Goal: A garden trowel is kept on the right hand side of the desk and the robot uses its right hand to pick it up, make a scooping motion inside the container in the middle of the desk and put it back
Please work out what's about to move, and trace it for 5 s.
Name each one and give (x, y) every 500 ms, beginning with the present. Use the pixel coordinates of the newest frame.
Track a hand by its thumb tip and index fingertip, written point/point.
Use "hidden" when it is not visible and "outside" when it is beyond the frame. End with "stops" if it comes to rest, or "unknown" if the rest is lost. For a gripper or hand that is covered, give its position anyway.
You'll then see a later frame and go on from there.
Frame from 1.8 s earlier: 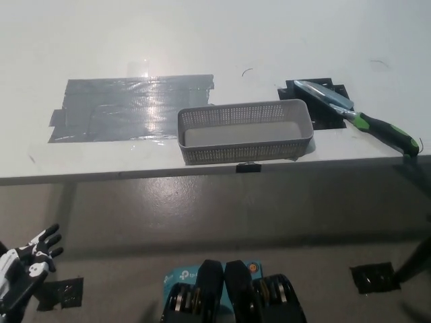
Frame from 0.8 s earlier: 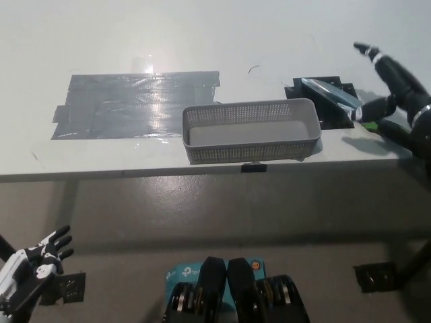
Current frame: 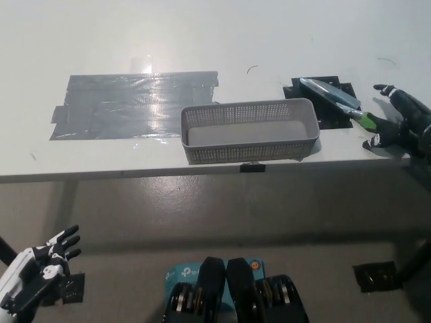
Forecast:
garden trowel with green and black handle: (362, 115) (362, 115) (369, 118) (357, 119) (348, 119) (349, 118) (345, 109) (319, 102) (333, 104) (363, 84) (378, 43)
left robot hand: (58, 246)/(77, 227) (57, 243)/(77, 223) (62, 243)/(83, 223) (65, 243)/(86, 223) (68, 243)/(89, 223) (71, 247)/(92, 227) (71, 255)/(92, 235) (72, 256)/(92, 237) (73, 257)/(94, 238) (74, 259)/(94, 240) (76, 264)/(96, 246)
right robot hand: (363, 145)/(374, 86) (365, 146)/(380, 106) (370, 147)/(384, 100) (363, 147)/(376, 100) (357, 145)/(369, 100) (359, 141)/(367, 102) (357, 131)/(353, 96) (326, 129)/(317, 95) (344, 129)/(340, 98) (379, 111)/(373, 78) (404, 65)/(401, 34)

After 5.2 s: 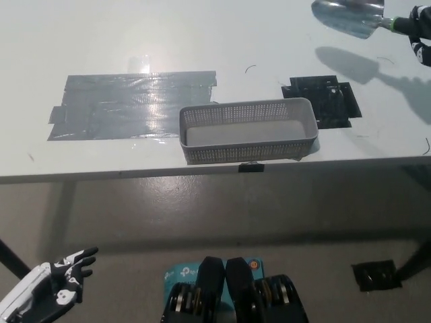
garden trowel with green and black handle: (384, 22) (359, 42) (345, 86) (346, 93) (342, 88) (349, 106) (365, 101) (346, 110) (324, 117) (303, 124) (278, 127)
left robot hand: (77, 266)/(98, 249) (82, 271)/(101, 256) (82, 274)/(103, 258) (84, 274)/(104, 259) (85, 269)/(105, 254) (85, 265)/(105, 249) (86, 262)/(106, 246) (87, 256)/(108, 240) (91, 256)/(112, 240) (99, 258)/(120, 244) (104, 260)/(125, 247)
right robot hand: (414, 42)/(414, 13) (404, 60)/(396, 30) (394, 96)/(383, 70) (394, 99)/(383, 73) (391, 92)/(377, 66) (398, 105)/(377, 78) (421, 94)/(392, 65) (397, 98)/(374, 76) (374, 108)/(352, 88) (351, 121)/(332, 99) (325, 130)/(312, 108)

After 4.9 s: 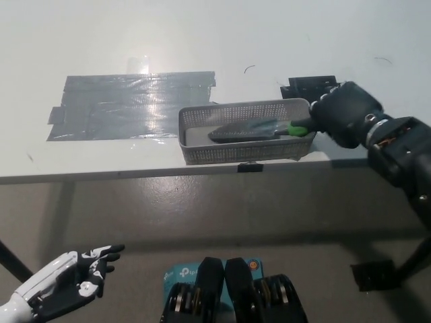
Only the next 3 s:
garden trowel with green and black handle: (279, 128) (273, 126) (275, 113) (265, 85) (380, 1) (362, 64) (321, 109)
left robot hand: (103, 260)/(125, 247) (107, 260)/(129, 246) (106, 262)/(128, 248) (108, 266)/(129, 253) (105, 281)/(126, 267) (99, 282)/(120, 268) (98, 281)/(119, 266)
right robot hand: (326, 130)/(312, 108) (321, 129)/(308, 104) (329, 121)/(312, 92) (321, 108)/(304, 73) (427, 40)/(419, 13) (407, 86)/(401, 57) (366, 127)/(358, 101)

